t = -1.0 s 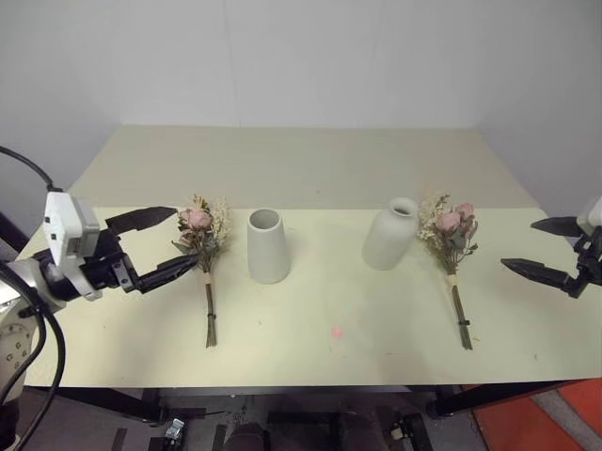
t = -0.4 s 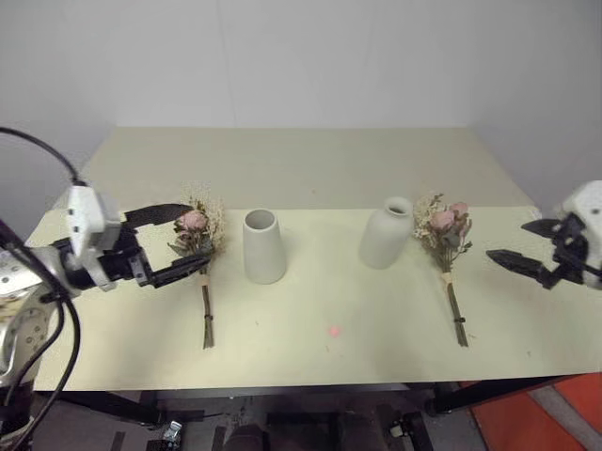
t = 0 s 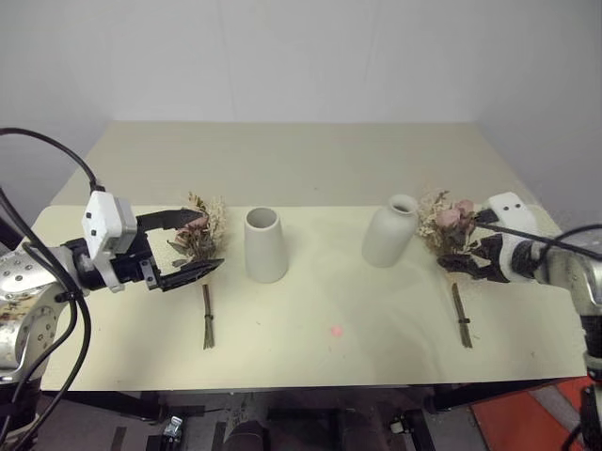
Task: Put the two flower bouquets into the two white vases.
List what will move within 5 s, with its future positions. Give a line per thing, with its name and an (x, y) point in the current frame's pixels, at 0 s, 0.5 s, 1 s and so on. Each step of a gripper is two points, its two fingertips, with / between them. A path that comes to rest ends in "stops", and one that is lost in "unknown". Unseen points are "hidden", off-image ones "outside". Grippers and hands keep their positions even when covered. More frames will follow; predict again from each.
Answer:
dried bouquet with pink roses and daisies: (449, 252) (449, 252) (445, 217) (485, 68) (455, 68) (442, 97) (429, 140) stops
dried bouquet with pink roses and cream sprigs: (202, 255) (202, 255) (202, 255) (202, 255) (202, 255) (202, 255) (202, 255) (202, 255) (202, 255) (222, 249) (145, 103)
left gripper: (204, 214)/(225, 259) (206, 216)/(228, 260) (204, 225)/(226, 267) (203, 219)/(228, 261) (202, 223)/(227, 264) (201, 222)/(226, 263) (192, 216)/(224, 252) (191, 263)/(214, 270) (209, 272)/(233, 277) (226, 271)/(232, 276) (182, 162)/(186, 166)
right gripper: (465, 222)/(437, 260) (450, 254)/(435, 275) (446, 239)/(439, 243) (461, 125)/(454, 129) (425, 122)/(418, 125) (413, 149)/(401, 152) (427, 195)/(390, 210) (443, 206)/(411, 237) (439, 201)/(407, 235) (443, 203)/(409, 237) (446, 206)/(411, 238)

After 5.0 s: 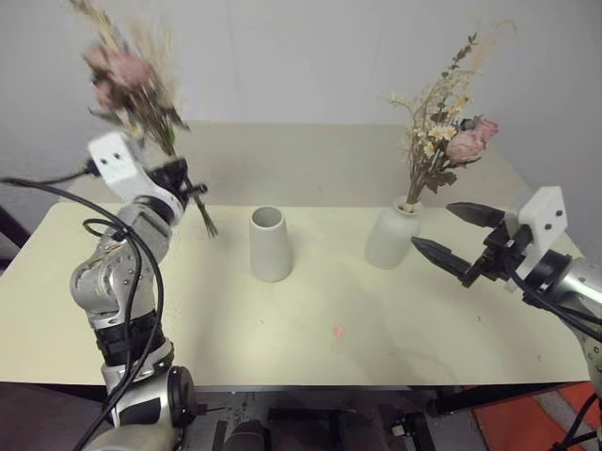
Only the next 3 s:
dried bouquet with pink roses and cream sprigs: (145, 103) (199, 54) (233, 73) (258, 96) (250, 124) (243, 153) (235, 175)
left gripper: (182, 162)/(186, 166) (230, 98)/(238, 98) (256, 132)/(262, 133) (268, 161)/(277, 163) (236, 160)/(251, 177) (204, 159)/(225, 191) (167, 148)/(198, 193)
right gripper: (446, 206)/(411, 238) (451, 216)/(417, 246) (456, 222)/(420, 253) (457, 226)/(421, 256) (459, 229)/(425, 261) (461, 232)/(429, 266) (461, 231)/(432, 267)

